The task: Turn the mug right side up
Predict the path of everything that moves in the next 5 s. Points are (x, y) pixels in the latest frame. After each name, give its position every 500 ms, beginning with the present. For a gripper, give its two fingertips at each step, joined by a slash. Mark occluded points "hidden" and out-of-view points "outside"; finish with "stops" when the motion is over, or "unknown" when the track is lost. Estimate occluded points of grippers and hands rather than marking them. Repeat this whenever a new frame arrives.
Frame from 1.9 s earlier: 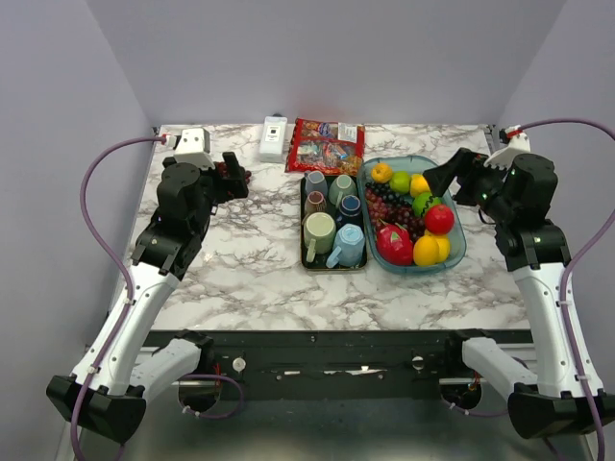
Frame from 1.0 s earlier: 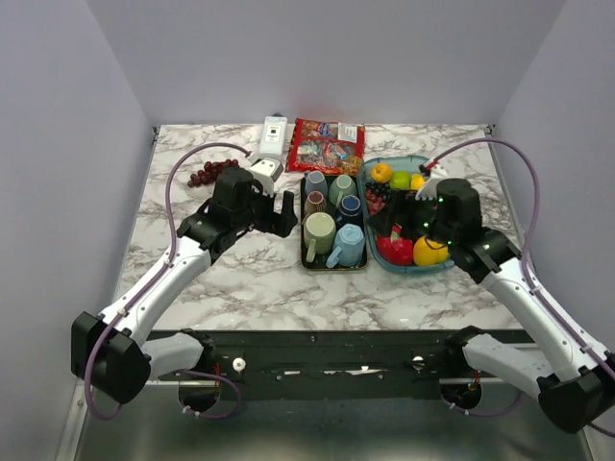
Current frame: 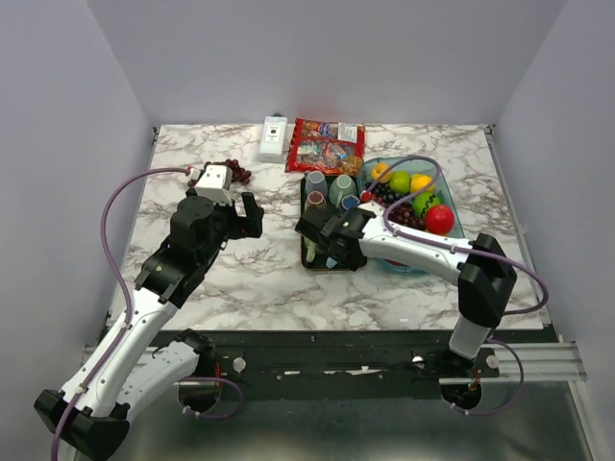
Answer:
light blue mug: (348, 246) (348, 246) (348, 246) (348, 246) (346, 238) (356, 204) (332, 174) (321, 160) (328, 160) (326, 163) (318, 173)
robot's left gripper: (229, 206)/(263, 209) (222, 213)/(256, 215) (222, 215)/(256, 219) (222, 215)/(256, 219) (223, 216)/(257, 219) (244, 213)/(275, 216) (285, 201)/(304, 207) (302, 189)/(303, 197) (310, 188)/(306, 191) (306, 198)/(311, 206) (303, 210)/(319, 229)
robot's right gripper: (332, 246)/(350, 258) (333, 246)/(347, 257) (337, 250)/(345, 257) (338, 252)/(338, 252) (344, 240)/(344, 240) (350, 217)/(350, 217) (323, 187)/(323, 187) (316, 183)/(316, 183) (318, 178)/(318, 178) (312, 179)/(312, 179) (301, 190)/(301, 190)

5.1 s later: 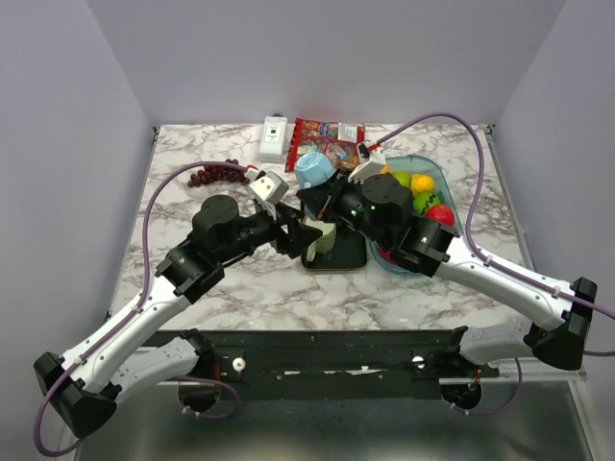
light blue mug: (316, 175) (316, 176) (318, 174) (308, 176) (285, 182) (271, 185) (266, 176) (265, 184) (260, 183) (268, 186) (269, 182)
robot's left gripper: (304, 213)/(321, 230) (295, 204)/(321, 218) (307, 206)/(321, 210) (317, 208)/(317, 208) (278, 197)/(279, 196) (269, 190)/(268, 189) (265, 191)/(264, 190) (263, 192)/(262, 191) (261, 193)/(260, 192) (265, 195)/(264, 193) (267, 192)/(267, 191)
robot's right gripper: (301, 191)/(301, 191) (301, 192)/(301, 192) (302, 190)/(302, 190) (305, 189)/(305, 189) (323, 192)/(346, 200) (342, 199)/(364, 209) (305, 202)/(331, 202) (283, 196)/(304, 193) (271, 194)/(286, 192) (280, 197)/(299, 195) (283, 180)/(300, 181)

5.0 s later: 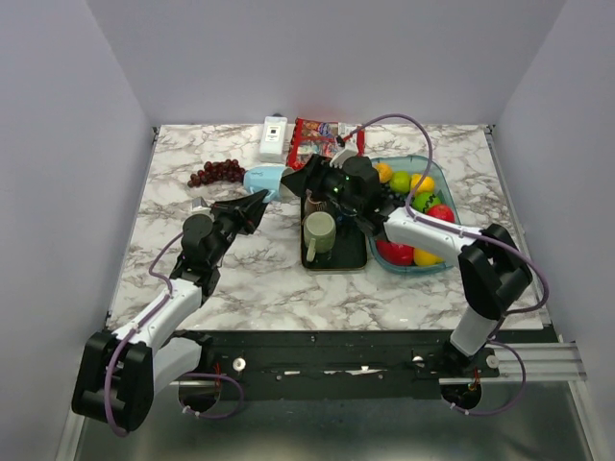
light blue mug: (269, 182) (271, 182) (280, 186) (281, 197) (286, 204) (290, 202) (289, 200) (287, 199) (286, 199) (283, 198) (266, 194)
robot's left gripper: (267, 192)/(267, 191) (265, 188)/(265, 187) (277, 204)/(274, 184) (237, 202)/(261, 195) (231, 217)/(259, 214) (265, 216)/(293, 222) (264, 212)/(289, 220) (262, 212)/(282, 214) (255, 208)/(276, 211) (272, 207)/(276, 208) (261, 205)/(264, 205)
robot's right gripper: (283, 180)/(300, 181) (286, 185)/(286, 185) (296, 191)/(296, 191) (292, 193)/(292, 193) (299, 203)/(299, 203) (297, 197)/(299, 196) (292, 199)/(302, 194) (285, 193)/(304, 186) (300, 177)/(324, 171) (325, 195)/(350, 189) (329, 237)/(352, 233)

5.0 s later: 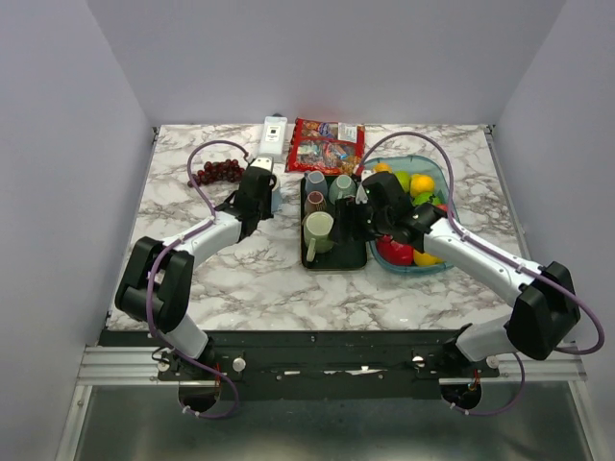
large light green mug: (319, 233) (319, 233) (319, 233) (320, 235) (322, 237) (322, 238) (320, 236) (308, 206) (301, 166) (295, 164) (296, 162)
robot's left gripper: (261, 205)/(264, 205) (246, 207)/(261, 207) (236, 203)/(266, 200) (227, 202)/(259, 195) (229, 205)/(260, 199) (230, 206)/(262, 200) (232, 207)/(263, 202) (256, 209)/(284, 212) (285, 206)/(301, 218) (297, 192)/(301, 197) (300, 191)/(300, 192)
robot's right gripper: (329, 237)/(352, 233) (318, 249)/(346, 247) (301, 239)/(327, 240) (310, 242)/(330, 246) (325, 245)/(333, 247) (327, 245)/(328, 245) (329, 251)/(330, 251) (316, 222)/(317, 222) (309, 191)/(310, 190) (305, 190)/(306, 190) (304, 189)/(305, 189)

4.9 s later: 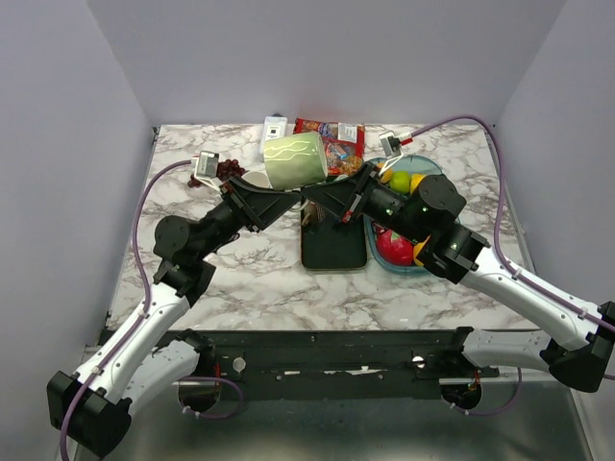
large light green mug: (295, 162) (298, 162) (282, 154) (237, 167) hidden hidden (216, 199) stops
robot's left gripper: (300, 191)/(300, 193) (302, 191)/(302, 192) (290, 181)/(291, 181) (233, 183)/(235, 182) (211, 204)/(214, 203) (217, 213)/(219, 213) (208, 214)/(228, 208) (198, 195)/(231, 189) (209, 219)/(240, 216) (213, 217)/(244, 214) (216, 216)/(246, 213)
robot's right gripper: (304, 190)/(305, 190) (306, 188)/(306, 188) (303, 199)/(321, 199) (321, 227)/(344, 229) (339, 240)/(368, 242) (335, 251)/(365, 251) (333, 254)/(363, 254) (307, 223)/(337, 223) (306, 220)/(322, 222) (308, 213)/(321, 216) (316, 214)/(316, 214)

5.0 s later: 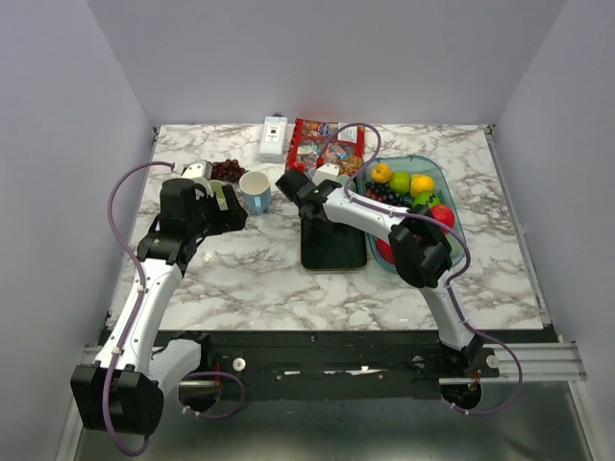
brown patterned mug: hidden hidden (315, 204) (309, 188) (304, 178) (303, 176) (304, 175) (288, 175) (242, 172) hidden hidden
robot's left gripper: (216, 216)/(246, 213) (216, 216)/(246, 213) (229, 213)/(256, 212) (271, 210)/(281, 215) (300, 206)/(303, 212) (302, 198)/(304, 200) (304, 197)/(304, 197) (298, 199)/(298, 199) (250, 189)/(250, 189) (186, 201)/(186, 201) (189, 218)/(189, 218)
robot's right gripper: (316, 214)/(316, 214) (323, 222)/(323, 222) (319, 219)/(319, 219) (312, 198)/(312, 198) (304, 197)/(304, 197) (303, 195)/(303, 195) (304, 194)/(304, 194) (301, 202)/(309, 202) (327, 233)/(343, 232) (337, 249)/(357, 250) (339, 253)/(359, 254)

